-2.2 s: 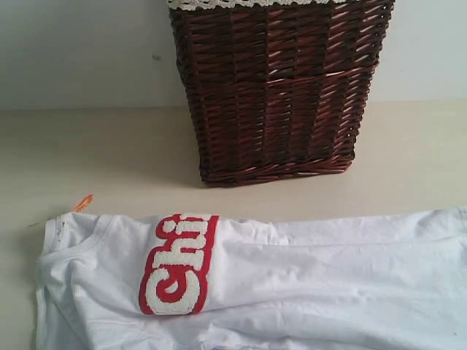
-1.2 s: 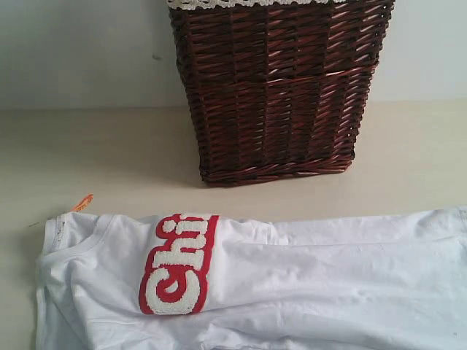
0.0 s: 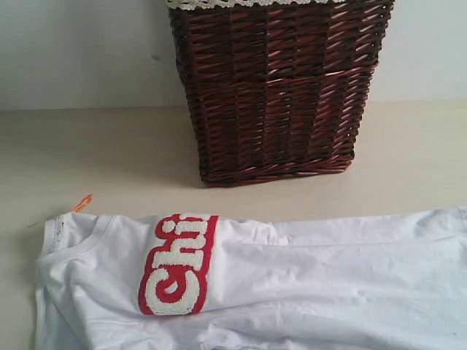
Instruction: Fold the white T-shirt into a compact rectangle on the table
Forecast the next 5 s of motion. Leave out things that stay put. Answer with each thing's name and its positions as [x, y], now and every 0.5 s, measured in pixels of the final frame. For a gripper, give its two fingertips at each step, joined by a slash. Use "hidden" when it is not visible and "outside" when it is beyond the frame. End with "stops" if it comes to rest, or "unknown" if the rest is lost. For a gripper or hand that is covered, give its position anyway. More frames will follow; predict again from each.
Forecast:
white T-shirt with red logo: [255, 287] [255, 287] [255, 287] [255, 287] [255, 287] [254, 289] [247, 296] [241, 300] [241, 300] [238, 289] [235, 276]
robot's left gripper: outside [50, 233]/[51, 233] [98, 296]/[98, 301] [87, 337]/outside [112, 333]/outside [109, 332]/[108, 334] outside outside [131, 245]/[126, 274] [153, 260]/[153, 261] [170, 209]/[170, 209]

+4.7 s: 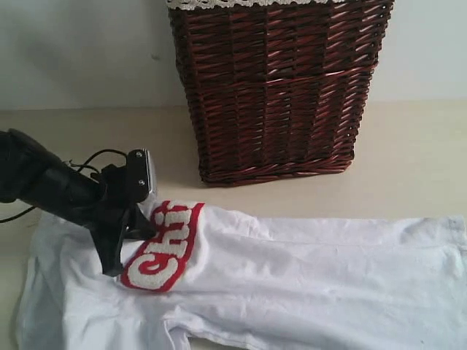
robot's left gripper: [167, 229]/[167, 229] [166, 167]/[168, 172] [112, 295]/[99, 330] outside outside outside outside outside [147, 217]/[148, 218] [146, 185]/[148, 188] [150, 176]/[165, 194]

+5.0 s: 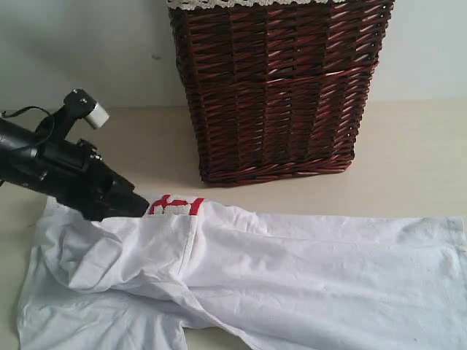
robot's left gripper: [150, 176]/[165, 194] [111, 243]/[125, 269] [113, 247]/[114, 248] [119, 252]/[125, 263] [116, 239]/[131, 261] [130, 250]/[130, 251] [94, 240]/[94, 240] [105, 210]/[105, 211] [110, 217]/[117, 254] outside outside

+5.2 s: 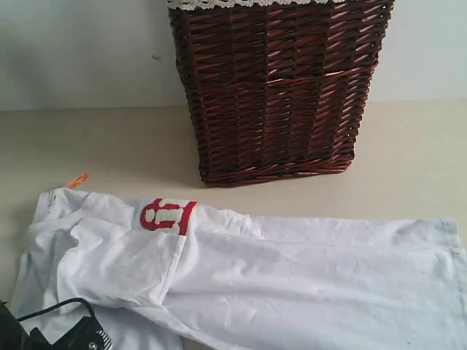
white T-shirt with red logo: [228, 279] [227, 286] [227, 286] [227, 286] [227, 286] [227, 286] [227, 286] [227, 286] [232, 284] [243, 278] [246, 274]
robot's left gripper: outside outside outside outside outside outside outside outside [133, 301]/[132, 303] [157, 199]/[158, 200] [149, 205]/[151, 213]

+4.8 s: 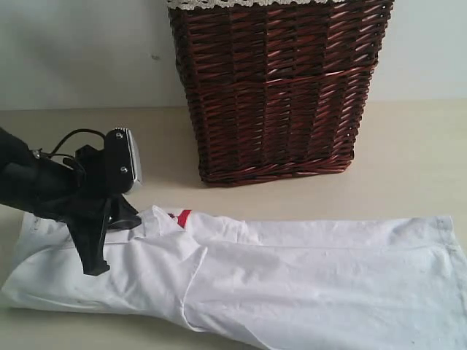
white T-shirt with red logo: [245, 276] [246, 273] [247, 269] [248, 268] [247, 269] [257, 292] stops
robot's left gripper: [157, 209]/[157, 210] [136, 175]/[154, 222] [161, 254]/[162, 290] [145, 239]/[151, 263] [157, 247]/[162, 270] [203, 279]/[204, 310] [165, 218]/[172, 244] [153, 179]/[166, 201] [131, 275]/[137, 303] [111, 165]/[125, 190] [73, 275]/[69, 309]

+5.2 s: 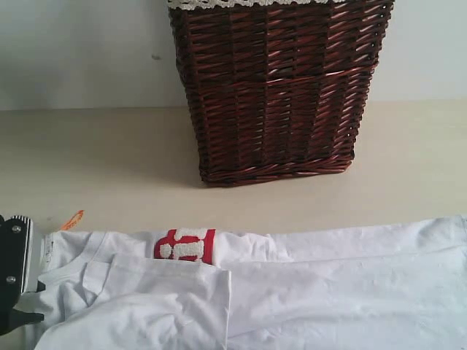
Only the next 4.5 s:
white T-shirt with red logo: [255, 292] [255, 292] [255, 292] [255, 292] [255, 292] [255, 292] [255, 292] [257, 291] [244, 290] [229, 290]
robot's left gripper: [59, 272]/[56, 305] [56, 235]/[51, 320] [86, 229]/[57, 308] [85, 254]/[40, 329] [81, 277]/outside [80, 271]/outside [82, 254]/[52, 333] [75, 260]/[67, 298] [59, 279]/[58, 285] [19, 274]/[19, 280]

